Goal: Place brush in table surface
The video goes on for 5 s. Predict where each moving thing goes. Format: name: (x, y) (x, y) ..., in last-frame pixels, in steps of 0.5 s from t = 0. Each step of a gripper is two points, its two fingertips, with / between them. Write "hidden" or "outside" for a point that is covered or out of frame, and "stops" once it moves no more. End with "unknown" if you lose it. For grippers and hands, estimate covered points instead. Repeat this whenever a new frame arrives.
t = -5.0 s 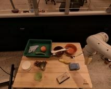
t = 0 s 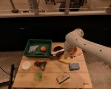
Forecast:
robot's right gripper: (65, 60)/(64, 48) (64, 59)/(63, 47) (62, 58)/(62, 47) (61, 58)/(61, 47) (59, 58)/(60, 47) (58, 57)/(59, 48) (57, 57)/(58, 48) (57, 55)/(58, 50) (58, 55)/(57, 49) (60, 56)/(57, 46) (60, 55)/(57, 45)

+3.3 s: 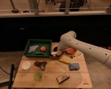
white dish brush: (59, 52) (59, 52) (59, 52) (59, 52) (59, 52) (59, 52) (59, 52) (58, 51) stops
robot's right gripper: (57, 56)/(58, 50) (57, 54)/(58, 51) (59, 56)/(57, 47) (60, 55)/(57, 45) (60, 54)/(58, 44) (60, 54)/(57, 44) (61, 53)/(58, 44) (61, 53)/(58, 44) (60, 51)/(59, 46) (60, 49)/(60, 48) (60, 49)/(60, 48)

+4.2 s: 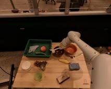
white dish brush: (57, 49) (58, 50) (59, 50) (59, 51) (60, 51) (61, 52) (61, 54) (62, 55) (63, 57) (64, 59) (65, 60)
robot's right gripper: (60, 50)/(59, 47) (60, 49)/(60, 48) (60, 48)/(60, 48) (60, 48)/(60, 47) (63, 51)/(63, 50) (65, 52)/(65, 51) (66, 53)/(66, 52) (68, 54)/(68, 54) (70, 57)/(70, 56) (71, 58)/(70, 58) (71, 60)/(71, 59)

